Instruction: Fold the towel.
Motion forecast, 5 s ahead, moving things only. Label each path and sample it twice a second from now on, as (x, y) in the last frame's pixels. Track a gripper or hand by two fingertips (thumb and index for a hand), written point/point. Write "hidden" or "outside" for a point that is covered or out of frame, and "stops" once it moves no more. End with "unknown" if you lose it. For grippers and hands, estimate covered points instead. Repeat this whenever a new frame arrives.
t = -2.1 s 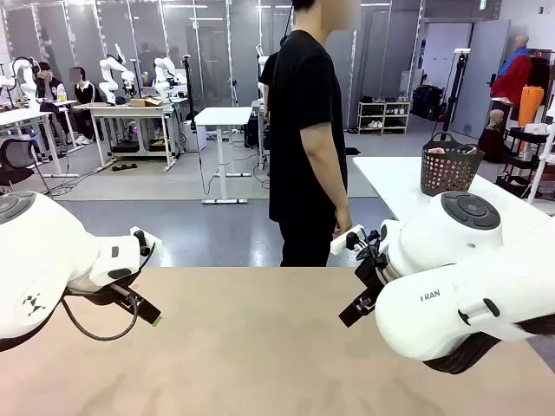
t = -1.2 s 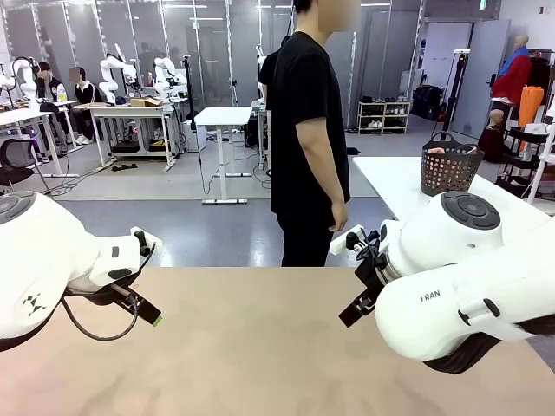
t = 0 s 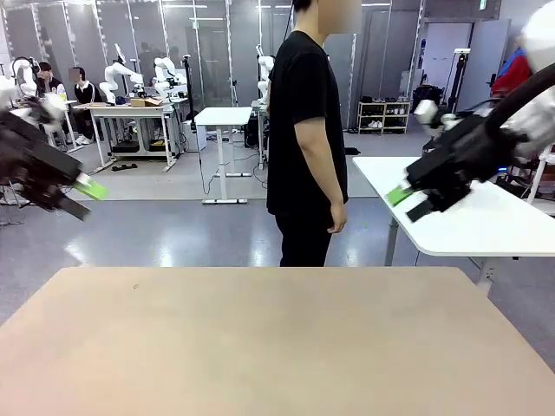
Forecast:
black perforated basket: hidden (450, 169) (450, 169) (450, 169) (450, 169) (450, 169) (455, 167) (453, 167) (416, 185) (392, 222) (415, 262)
pink towel: hidden (448, 169) (448, 169) (448, 169) (448, 169) (448, 169) (453, 168) (451, 169) (415, 188) (390, 227) (415, 263)
hand on the left: (343, 226)/(331, 232) (342, 226)/(330, 232) (342, 226)/(330, 232) (342, 229)/(331, 235) (339, 237)/(328, 243) (334, 246)/(323, 251) (339, 236)/(328, 241) (328, 224)/(320, 229) (269, 236)/(263, 243) (231, 247)/(226, 254) (242, 246)/(238, 253)
hand on the right: outside outside outside outside (404, 136)/(404, 146) (423, 140)/(419, 153) (434, 148)/(427, 159) (426, 146)/(421, 158) (403, 160)/(396, 169) (393, 190)/(390, 193) (396, 219)/(407, 218)
robot's left gripper: (103, 201)/(89, 217) outside outside outside stops
robot's right gripper: (408, 221)/(389, 205) (515, 220)/(518, 181) outside outside stops

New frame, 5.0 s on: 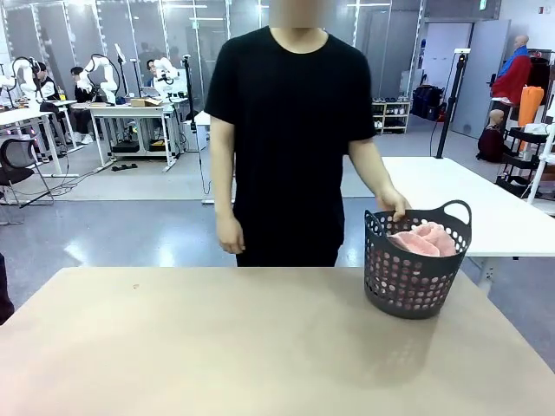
pink towel: (415, 263) (415, 264) (414, 265) (412, 253) (378, 180) (247, 121) (209, 218) (237, 285) (248, 277) (250, 271) (247, 267)
hand on the left: (242, 246)/(238, 253) (366, 206)/(363, 213) (416, 225)/(423, 225) (417, 234)/(425, 240) (357, 133)/(365, 136) (189, 40)/(180, 38) (219, 147)/(210, 152) (274, 222)/(265, 230) (270, 196)/(265, 202) (260, 200)/(256, 209) (224, 214)/(221, 224)
hand on the right: (396, 219)/(407, 218) (402, 223)/(410, 219) (403, 222)/(410, 219) (404, 221)/(410, 220) (406, 218)/(406, 222) (411, 219)/(402, 223) (405, 212)/(399, 216) (368, 174)/(379, 184) (282, 193)/(280, 198) (301, 187)/(299, 194) (315, 190)/(313, 198)

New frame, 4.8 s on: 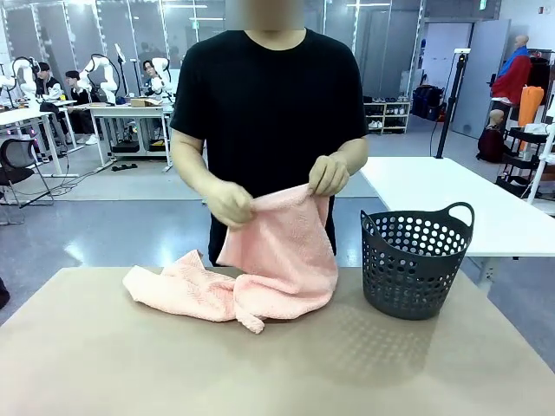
pink towel: (251, 267) (242, 268) (238, 245) (235, 249) (234, 246) (243, 242) (249, 242) (253, 241) stops
hand on the left: (253, 203)/(250, 213) (179, 231)/(178, 239) (152, 185)/(152, 193) (138, 185)/(136, 192) (133, 178)/(130, 186) (145, 177)/(143, 185) (152, 172)/(148, 181) (156, 171)/(152, 179) (158, 169)/(154, 178) (158, 166)/(154, 176) (157, 163)/(153, 172)
hand on the right: (312, 184)/(310, 192) (320, 200)/(316, 208) (343, 172)/(332, 183) (342, 185)/(334, 196) (347, 185)/(341, 197) (366, 180)/(363, 189) (376, 180)/(373, 188) (382, 180)/(379, 189) (387, 178)/(383, 187) (388, 176)/(385, 184) (387, 171)/(383, 180)
robot's left gripper: outside outside outside outside outside outside outside outside outside/(7, 135) (83, 153)/(105, 113) (155, 154)/(169, 118)
robot's right gripper: outside outside outside outside outside (553, 162)/outside (512, 128)/outside (500, 123)/(543, 137) (481, 112)/(518, 133) (409, 106)/(429, 139) (384, 117)/(396, 151)

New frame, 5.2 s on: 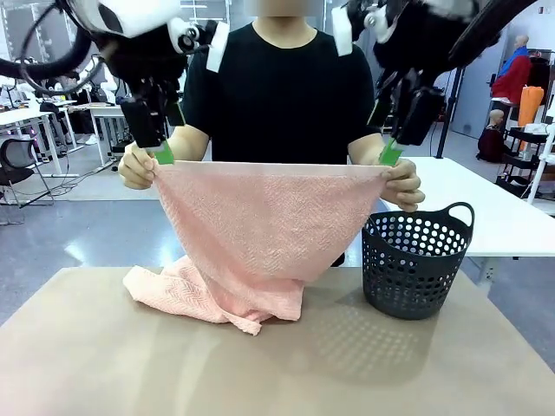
pink towel: (253, 236) (252, 232) (251, 231) (250, 231) (249, 232) (249, 232) (249, 232) (252, 232) (258, 232) (271, 232) (275, 231)
hand on the left: (157, 161)/(153, 170) (158, 154)/(154, 164) (160, 150)/(152, 162) (159, 150)/(150, 161) (159, 150)/(150, 160) (158, 160)/(152, 172) (153, 208)/(151, 226) (179, 263)/(172, 270) (202, 242)/(197, 249) (278, 183)/(282, 190) (283, 172)/(287, 180)
hand on the right: (386, 169)/(382, 178) (388, 164)/(384, 176) (385, 158)/(381, 171) (381, 157)/(377, 168) (377, 156)/(373, 165) (375, 161)/(370, 171) (370, 190)/(364, 205) outside outside (308, 165)/(301, 172) (304, 152)/(299, 160)
robot's left gripper: (169, 163)/(181, 128) (187, 187)/(196, 156) (195, 197)/(200, 176) (194, 195)/(196, 184) (196, 189)/(196, 187) stops
robot's right gripper: (373, 131)/(382, 164) (352, 155)/(357, 186) (338, 175)/(342, 205) (340, 192)/(341, 197) stops

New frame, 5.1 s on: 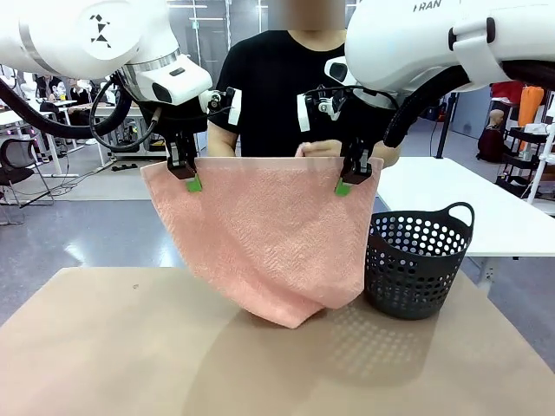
pink towel: (275, 231) (266, 226) (263, 231) (263, 233) (263, 233) (263, 233) (266, 231) (266, 213) (263, 205) (265, 235) (265, 238)
hand on the left: (280, 172)/(284, 180) (211, 168)/(205, 177) (179, 153)/(173, 161) (186, 185)/(180, 193) (186, 217)/(180, 226) (199, 216)/(195, 226) (273, 155)/(277, 164) (233, 138)/(230, 147) (193, 102)/(187, 112) (164, 150)/(159, 160) (158, 156)/(162, 174)
hand on the right: (304, 148)/(298, 157) (315, 130)/(310, 137) (353, 152)/(349, 161) outside outside outside outside (335, 113)/(330, 122) (345, 106)/(342, 116) (365, 150)/(364, 160) (374, 158)/(372, 172)

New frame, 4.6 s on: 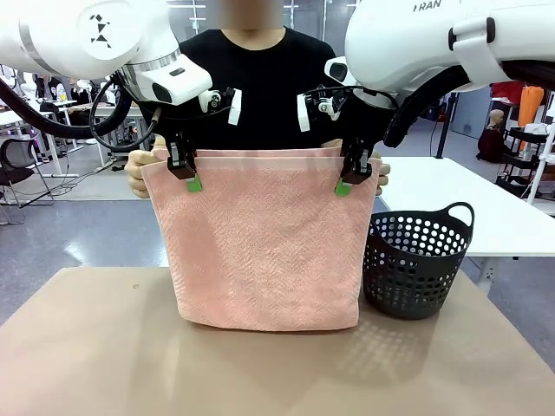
pink towel: (265, 237) (265, 238) (265, 239) (265, 239) (266, 236) (266, 230) (266, 224) (263, 227) stops
hand on the left: (163, 152)/(159, 161) (157, 157)/(163, 178) (159, 156)/(166, 177) (161, 155)/(168, 175) (162, 150)/(169, 169) (160, 144)/(169, 161) (157, 137)/(168, 155) (150, 137)/(162, 157) (143, 138)/(155, 158) stops
hand on the right: (370, 153)/(370, 164) (376, 159)/(372, 174) (374, 159)/(370, 173) (373, 159)/(368, 173) (372, 152)/(365, 166) (373, 143)/(363, 157) (375, 137)/(364, 148) (372, 138)/(362, 150) stops
robot's left gripper: (197, 189)/(197, 189) (197, 189)/(197, 189) (197, 190)/(197, 189) (193, 195)/(197, 175) (189, 181)/(192, 156) (179, 146)/(181, 112) (179, 146)/(181, 113) (189, 150)/(193, 119) (186, 149)/(191, 120) (189, 175)/(194, 150) (193, 182)/(195, 177)
robot's right gripper: (340, 194)/(340, 194) (339, 194)/(339, 194) (339, 194)/(339, 194) (340, 175)/(344, 203) (343, 161)/(347, 190) (351, 112)/(353, 147) (349, 116)/(352, 151) (341, 122)/(345, 154) (339, 123)/(343, 154) (333, 147)/(337, 176) (333, 172)/(334, 180)

